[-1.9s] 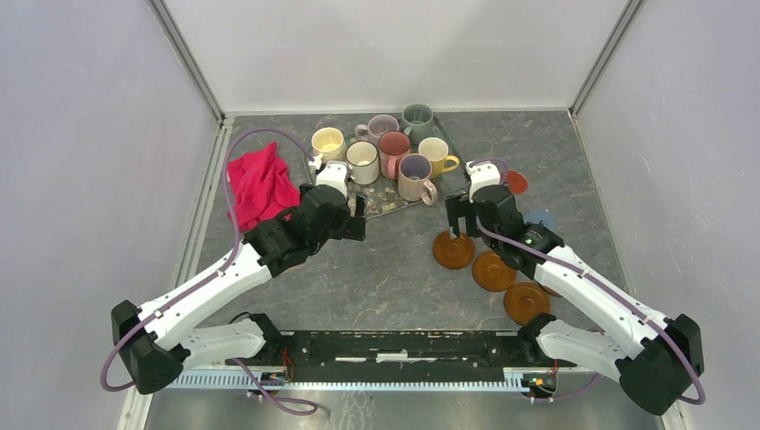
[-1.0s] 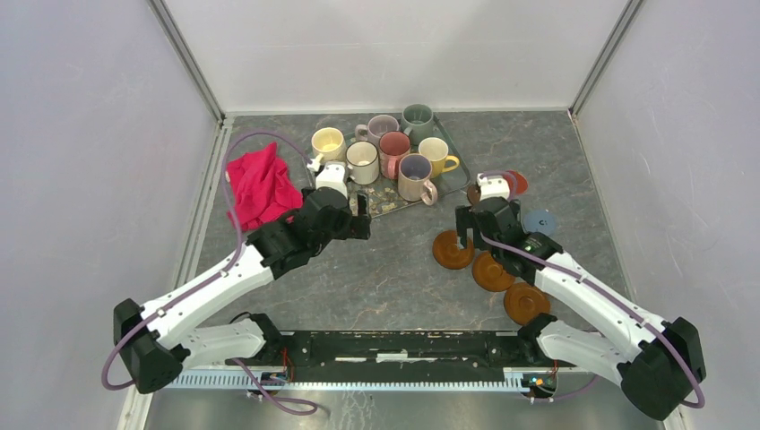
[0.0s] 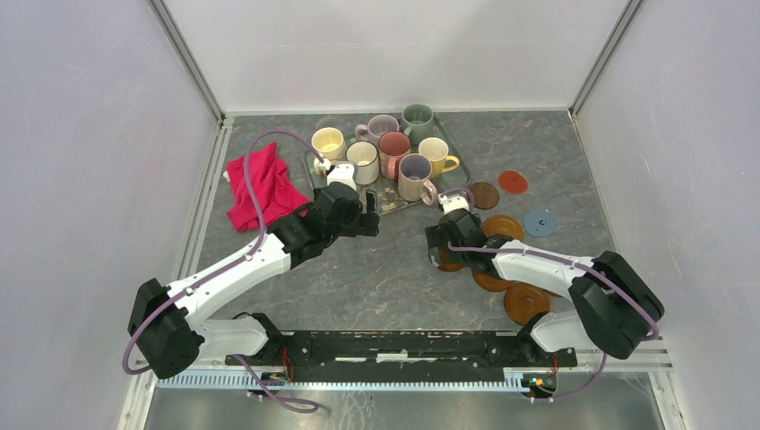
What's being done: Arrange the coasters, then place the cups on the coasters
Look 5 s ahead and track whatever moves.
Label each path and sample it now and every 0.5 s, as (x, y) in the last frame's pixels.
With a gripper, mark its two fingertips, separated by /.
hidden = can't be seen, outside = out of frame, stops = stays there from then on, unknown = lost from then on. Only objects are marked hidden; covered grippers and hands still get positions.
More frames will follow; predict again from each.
brown wooden coaster: (450, 252) (431, 256) (421, 261) (412, 265) (410, 266) (408, 265) (375, 259) (333, 259) (294, 262) (262, 266) (255, 267)
brown wooden coaster: (494, 271) (494, 271) (494, 271) (494, 271) (494, 271) (494, 271) (489, 268) (471, 265) (447, 265) (431, 266) (414, 265)
robot's left gripper: (344, 216)/(377, 218) (338, 217)/(371, 218) (334, 216)/(367, 216) (386, 252)/(416, 260) (416, 260)/(445, 269) (409, 262)/(438, 268) (373, 254)/(403, 254) (326, 257)/(355, 248) (282, 263)/(308, 244) (251, 267)/(270, 241) (241, 248)/(260, 221)
robot's right gripper: (435, 254)/(465, 245) (408, 253)/(438, 243) (385, 241)/(415, 231) (457, 240)/(491, 239) (482, 249)/(518, 251) (492, 262)/(527, 266) (490, 261)/(524, 267) (468, 259)/(501, 262) (441, 260)/(474, 257) (428, 261)/(459, 253) (411, 260)/(441, 251)

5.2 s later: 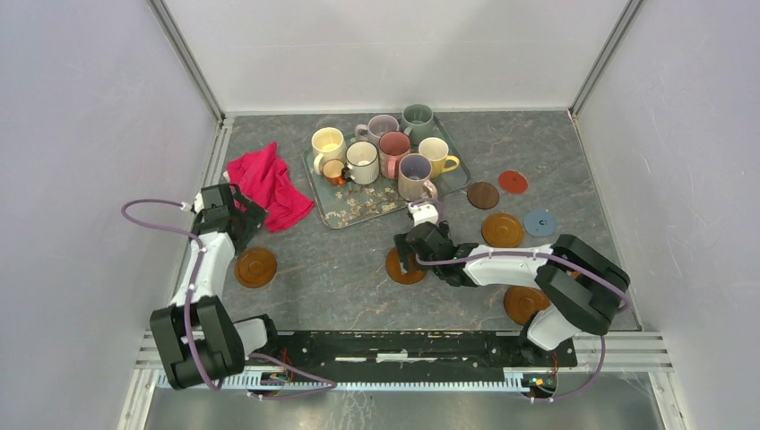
brown wooden coaster: (255, 267) (255, 267) (255, 267) hidden hidden (255, 267) (252, 268) hidden hidden hidden (234, 268)
brown wooden coaster: (406, 265) (373, 267) (357, 267) (354, 267) (345, 268) (335, 268) (310, 266) (301, 267) (295, 270) (287, 269) (285, 270)
robot's left gripper: (245, 245)/(264, 218) (277, 245)/(302, 224) (291, 247)/(318, 229) (350, 266)/(379, 257) (359, 261)/(388, 251) (328, 265)/(354, 249) (298, 264)/(321, 242) (293, 269)/(317, 248) (282, 266)/(305, 243) (271, 268)/(293, 244) (288, 270)/(315, 251)
robot's right gripper: (402, 259)/(432, 249) (359, 263)/(387, 250) (364, 254)/(394, 242) (419, 249)/(451, 242) (436, 254)/(469, 248) stops

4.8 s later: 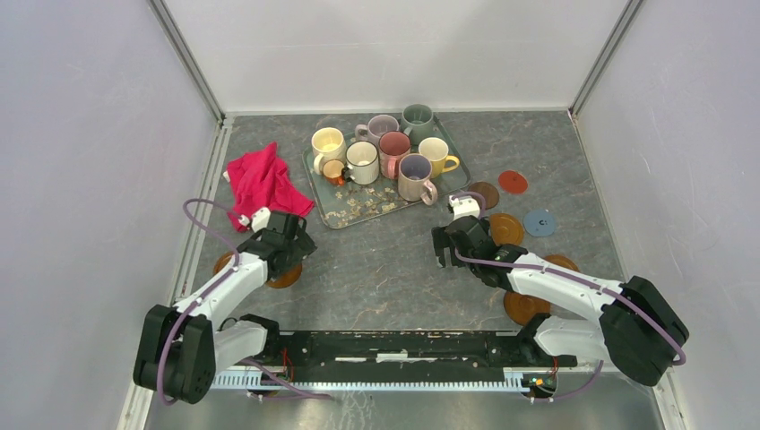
brown wooden coaster: (502, 232) (502, 232) (502, 232) (502, 232) (501, 232) (499, 234) (459, 250) (399, 265) (378, 271) stops
robot's left gripper: (284, 269)/(310, 249) (290, 270)/(317, 251) (290, 253)/(318, 235) (305, 238)/(336, 227) (312, 236)/(342, 227) (313, 235)/(343, 225) (313, 236)/(344, 227) (312, 237)/(342, 227) (309, 239)/(339, 229) (354, 259)/(385, 259) (377, 269)/(408, 271)
robot's right gripper: (439, 251)/(471, 244) (439, 251)/(472, 244) (448, 242)/(481, 237) (486, 223)/(520, 229) (506, 227)/(539, 236) (495, 231)/(528, 239) (454, 248)/(487, 249) (396, 263)/(428, 255) (375, 267)/(405, 256) (443, 253)/(476, 250) (465, 256)/(500, 255)

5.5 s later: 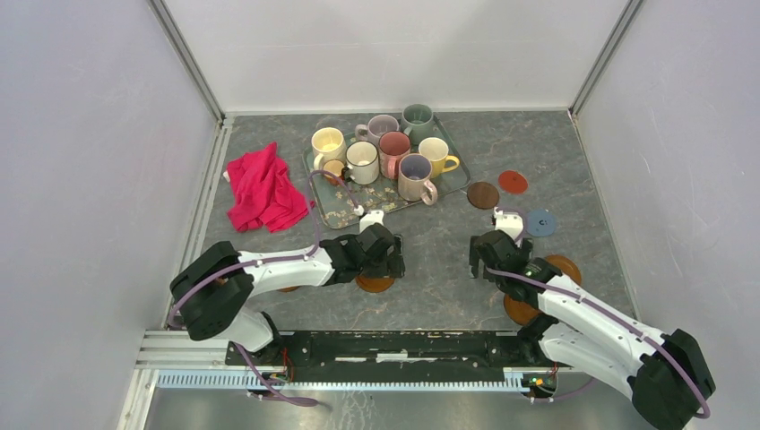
brown wooden coaster: (374, 273) (358, 273) (348, 270) (341, 271) stops
brown wooden coaster: (527, 303) (527, 303) (527, 306) (527, 308) (528, 310) (528, 310) (528, 311) (528, 311) (506, 302) (462, 287) (420, 273)
robot's left gripper: (372, 267)/(403, 268) (353, 268)/(384, 266) (341, 265)/(372, 260) (334, 266)/(364, 260) (334, 267)/(364, 262) (332, 268)/(363, 262) (331, 268)/(361, 262) (333, 270)/(363, 264) (332, 271)/(362, 265) (328, 266)/(359, 261) (319, 256)/(352, 251)
robot's right gripper: (476, 264)/(511, 266) (486, 270)/(521, 275) (488, 272)/(522, 279) (490, 268)/(524, 276) (486, 273)/(519, 281) (493, 264)/(527, 275) (490, 283)/(523, 297) (489, 283)/(522, 297) (470, 277)/(504, 286) (419, 264)/(450, 271) (372, 255)/(403, 259)

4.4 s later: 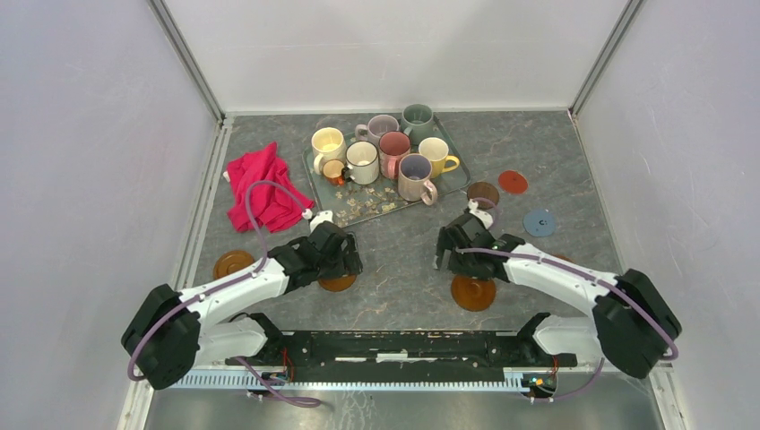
brown wooden coaster: (473, 291) (429, 276) (410, 267) (405, 265) (405, 265) (404, 266) (400, 269) (395, 271) (391, 271) stops
robot's left gripper: (329, 270)/(360, 265) (322, 254)/(354, 249) (315, 259)/(348, 254) (331, 255)/(362, 252) (384, 258)/(415, 262) (405, 261)/(435, 267) (400, 268)/(430, 274) (393, 270)/(423, 276) (388, 269)/(418, 275) stops
robot's right gripper: (433, 266)/(465, 274) (382, 258)/(413, 262) (353, 250)/(383, 255) (383, 226)/(414, 234) (445, 225)/(479, 233) (480, 228)/(514, 238) (489, 232)/(522, 242) (491, 232)/(525, 243) (493, 235)/(527, 246) (496, 237)/(529, 249) (516, 242)/(548, 258)

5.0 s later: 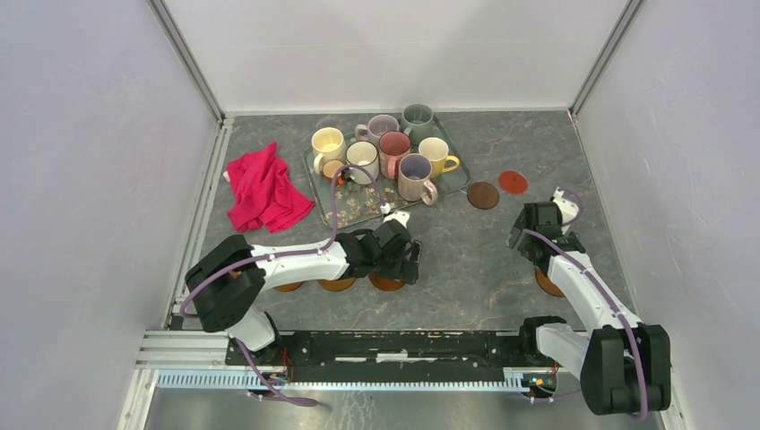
brown wooden coaster: (558, 276) (558, 276) (555, 273) (534, 265) (504, 261) (471, 264) (447, 270) stops
robot's left gripper: (386, 268)/(416, 276) (391, 256)/(422, 266) (387, 255)/(418, 266) (384, 247)/(415, 256) (374, 241)/(406, 248) (367, 238)/(399, 243) stops
robot's right gripper: (516, 242)/(548, 259) (534, 252)/(561, 274) (525, 244)/(553, 263) (499, 244)/(529, 256) (466, 247)/(497, 254) (428, 258)/(459, 260) (409, 266)/(440, 266) (407, 269)/(438, 269) (412, 271)/(445, 270) (441, 227)/(474, 228) (453, 201)/(484, 202)

